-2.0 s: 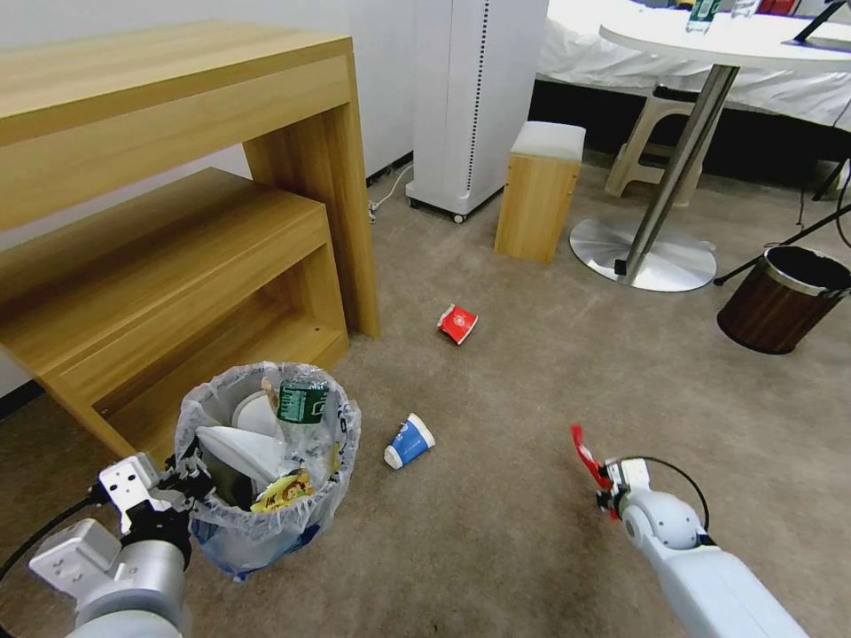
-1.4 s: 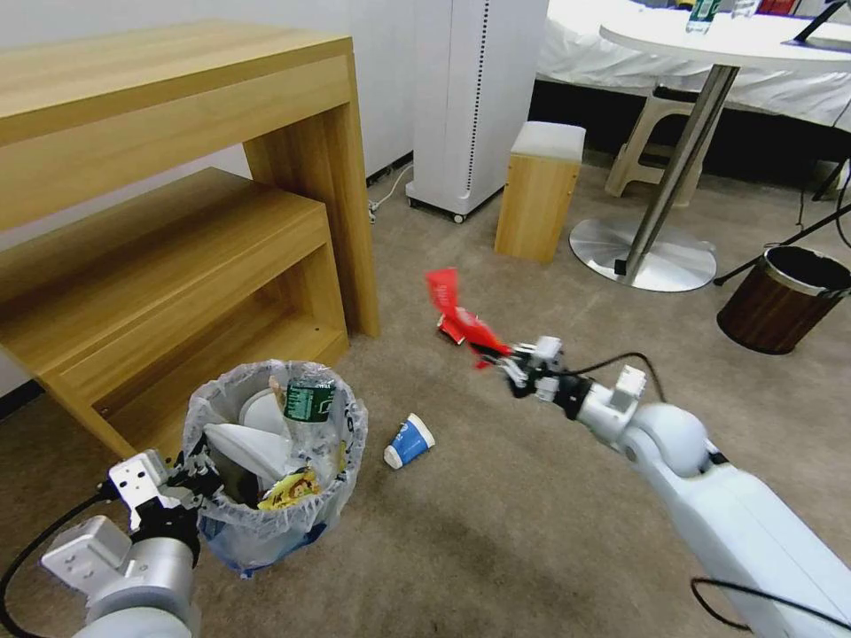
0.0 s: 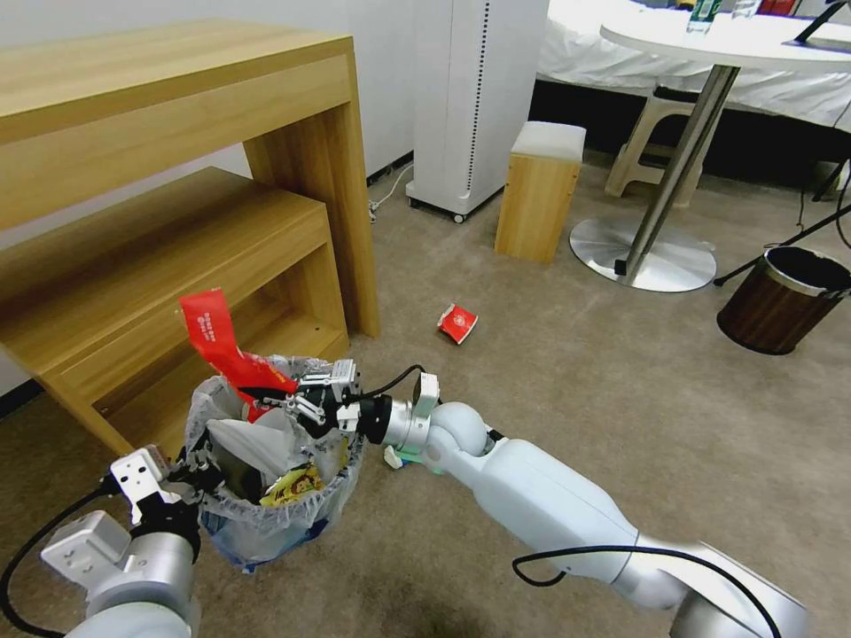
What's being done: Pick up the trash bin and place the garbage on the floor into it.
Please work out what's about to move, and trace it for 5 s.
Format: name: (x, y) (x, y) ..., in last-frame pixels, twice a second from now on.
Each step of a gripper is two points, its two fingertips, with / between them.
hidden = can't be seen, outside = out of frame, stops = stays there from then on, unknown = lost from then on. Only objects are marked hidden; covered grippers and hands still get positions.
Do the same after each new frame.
long red wrapper: (234, 359) (235, 392) (235, 425) (239, 416) (245, 416) (246, 421) (244, 424) (242, 427) (244, 430) (244, 427) (239, 424)
blue paper cup: (410, 441) (410, 441) (410, 441) (410, 441) (410, 441) (410, 441) (410, 441) (409, 444) (409, 459) (407, 484) (407, 496)
crushed red paper cup: (457, 324) (457, 324) (457, 324) (457, 324) (457, 324) (457, 324) (457, 324) (457, 326) (457, 334) (459, 348) (460, 355)
robot's left gripper: (205, 436)/(207, 435) (204, 439)/(206, 438) (200, 441)/(202, 441) (190, 435)/(193, 434) (199, 438)/(201, 436) (204, 445)/(206, 444) (197, 451)/(199, 450) (199, 451)/(201, 450) (198, 454)/(200, 453) (199, 450)/(201, 449) (193, 448)/(196, 447)
robot's right gripper: (245, 387)/(245, 387) (255, 400)/(250, 411) (300, 382)/(283, 425) (365, 337)/(335, 386) (511, 372)/(467, 388) (512, 388)/(475, 404) (474, 381)/(443, 407) (484, 375)/(451, 400) (480, 385)/(448, 411) (460, 393)/(430, 422) (417, 429)/(404, 471)

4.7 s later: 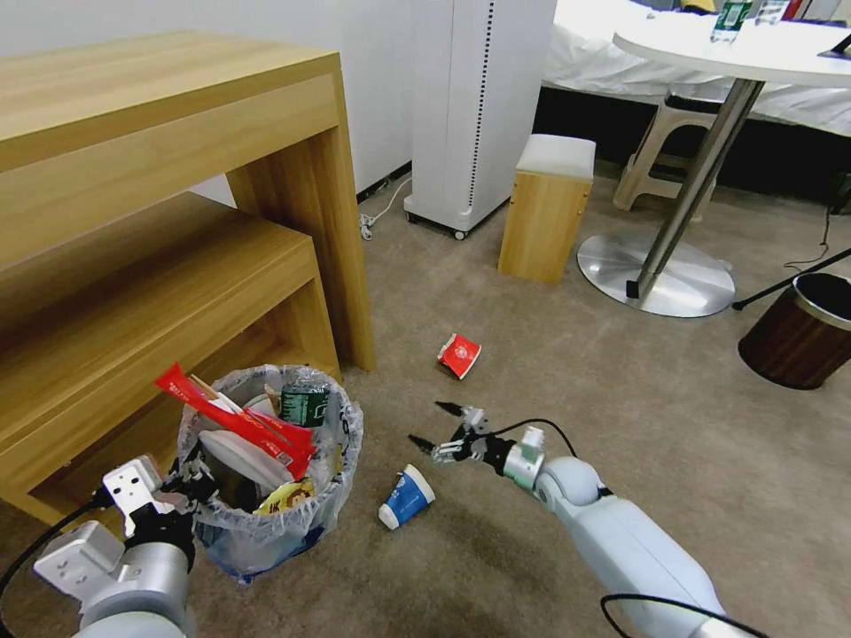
blue paper cup: (407, 496) (407, 496) (407, 496) (407, 496) (407, 496) (407, 496) (403, 499) (398, 504) (390, 502) (380, 459) (380, 476)
robot's right gripper: (441, 403)/(414, 435) (418, 442)/(410, 485) (417, 453)/(421, 495) (414, 445)/(415, 487) (416, 448)/(399, 476) (421, 461)/(403, 487) (423, 469)/(404, 495) (409, 483)/(397, 499) (404, 493)/(404, 493) (375, 456)/(375, 456) (415, 485)/(415, 485)

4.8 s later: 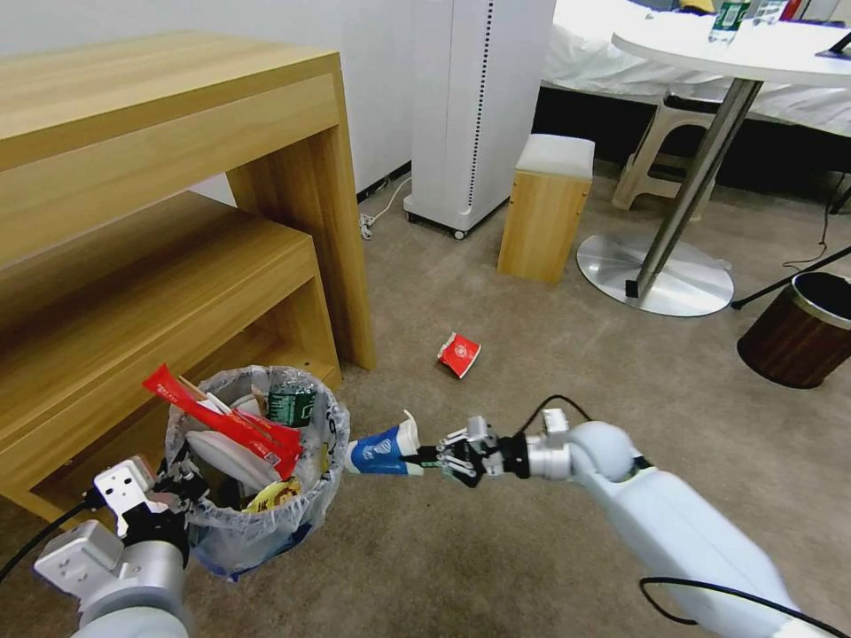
trash bin with plastic liner: (257, 468) (257, 477) (260, 476) (263, 475) (261, 477) (261, 477) (286, 481) (318, 485) (360, 494) (339, 490) (326, 494)
long red wrapper: (230, 423) (233, 432) (234, 430) (236, 427) (234, 429) (233, 429) (258, 431) (289, 433) (333, 442) (310, 435) (293, 437)
blue paper cup: (384, 448) (372, 517) (325, 492) (278, 468) (267, 471) (289, 471) (317, 475) (346, 481) (384, 498) (363, 491) (353, 487)
robot's left gripper: (184, 448)/(187, 447) (188, 457)/(191, 456) (189, 456)/(191, 455) (192, 453)/(194, 452) (191, 456)/(192, 455) (187, 456)/(189, 455) (188, 454)/(190, 452) (249, 458)/(251, 457) (296, 461)/(298, 460) (267, 457)/(269, 456) (253, 469)/(255, 468)
robot's right gripper: (402, 458)/(402, 459) (413, 526)/(413, 527) (317, 425)/(318, 426) (303, 468)/(303, 468) (287, 470)/(288, 482) (327, 443)/(334, 501) (422, 334)/(400, 393) (644, 306)/(585, 318) (787, 323)/(707, 317) (799, 330)/(715, 323) (792, 320)/(710, 314)

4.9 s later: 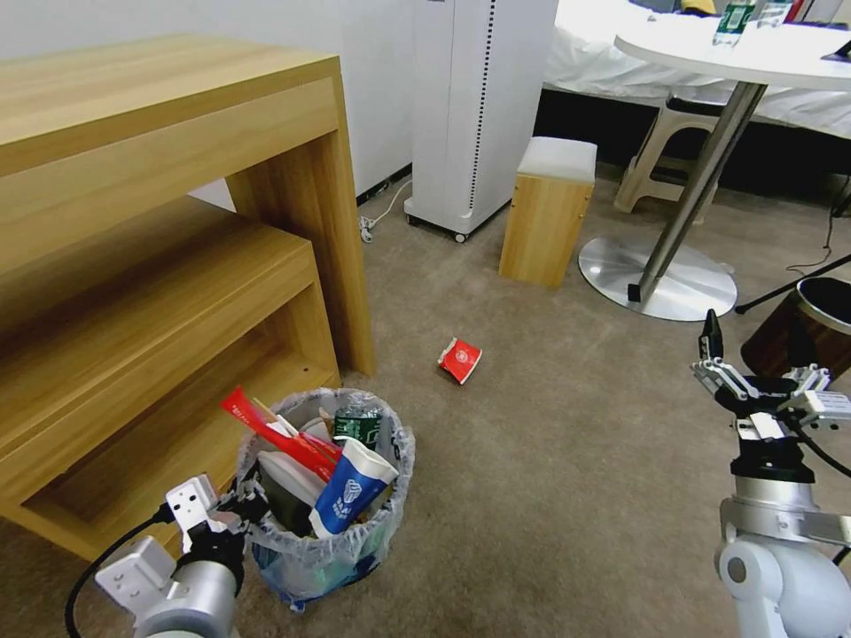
trash bin with plastic liner: (326, 494) (327, 491) (328, 488) (319, 486) (319, 487) (321, 489) (323, 489) (319, 491) (313, 491) stops
long red wrapper: (293, 437) (293, 436) (293, 435) (282, 433) (283, 433) (286, 434) (287, 434) (285, 435) (278, 437) stops
blue paper cup: (352, 488) (354, 485) (355, 483) (347, 480) (346, 481) (349, 482) (351, 482) (346, 484) (340, 485) stops
crushed red paper cup: (460, 360) (460, 365) (460, 370) (462, 388) (465, 411) (467, 428) stops
robot's left gripper: (257, 467)/(259, 466) (258, 469)/(260, 468) (258, 464)/(260, 463) (248, 462)/(249, 461) (250, 465)/(252, 464) (254, 464)/(256, 463) (255, 463)/(256, 462) (250, 467)/(252, 466) (243, 467)/(245, 466) stops
robot's right gripper: (795, 321)/(712, 315) (772, 317)/(692, 313) (756, 318)/(677, 317) (741, 322)/(664, 322) (730, 326)/(655, 326) (712, 328)/(640, 327) (647, 352)/(596, 338) (544, 398)/(513, 368) (513, 412)/(479, 388) (475, 410)/(440, 391) (482, 422)/(446, 404)

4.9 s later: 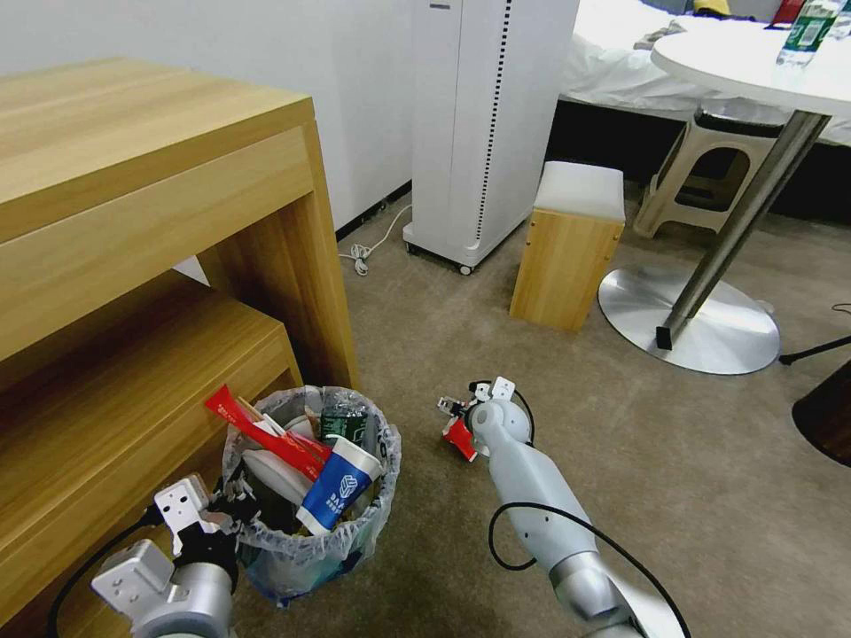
crushed red paper cup: (468, 431) (467, 431) (468, 433) (468, 434) (462, 432) (447, 414) (373, 365) (288, 385) (273, 409) (275, 429) (276, 446)
robot's right gripper: (479, 420)/(443, 402) (483, 422)/(453, 408) (473, 415)/(461, 409) (468, 415)/(467, 415) (458, 416)/(458, 416) (451, 399)/(450, 399) (387, 355)/(387, 355) (305, 378)/(305, 378) (268, 454)/(268, 455) (286, 447)/(286, 447) (302, 442)/(298, 448)

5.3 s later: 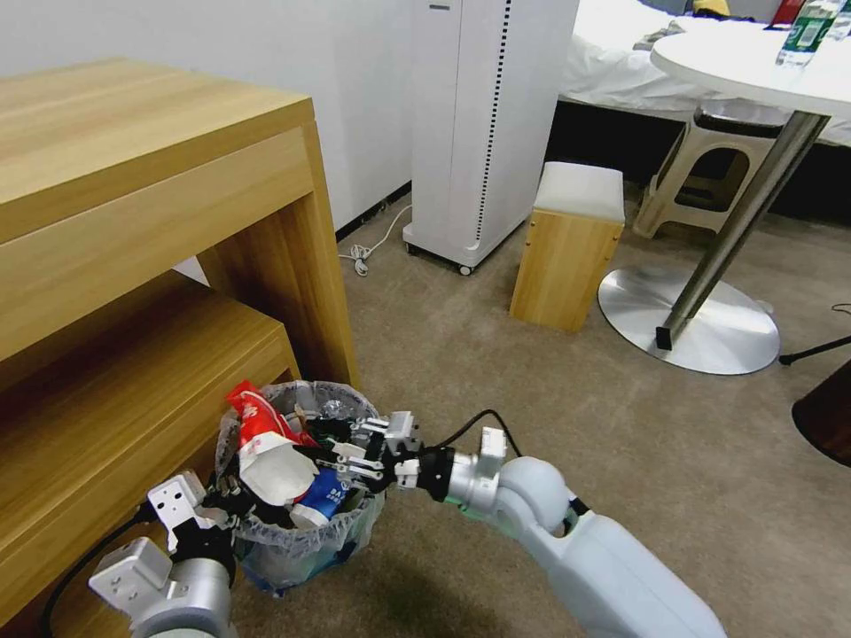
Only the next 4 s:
trash bin with plastic liner: (300, 484) (351, 521) (400, 500) (406, 512) (388, 518) (378, 522) stops
long red wrapper: (283, 433) (331, 471) (382, 456) (390, 473) (380, 481) (374, 488) stops
blue paper cup: (327, 484) (376, 517) (418, 510) (423, 524) (412, 532) (406, 537) stops
crushed red paper cup: (274, 453) (311, 489) (362, 476) (374, 489) (363, 501) (355, 510) stops
robot's left gripper: (233, 462)/(234, 461) (280, 493)/(282, 492) (329, 468)/(330, 467) (346, 483)/(347, 483) (328, 494)/(351, 483) (259, 488)/(317, 462) (293, 423)/(367, 433) (260, 411)/(336, 422) (246, 404)/(322, 418)
robot's right gripper: (312, 425)/(299, 451) (411, 318)/(376, 380) (511, 254)/(461, 299) (519, 260)/(467, 306) (530, 267)/(476, 312) (559, 273)/(499, 312) (677, 333)/(604, 339) (727, 380)/(642, 386) (716, 375)/(633, 379)

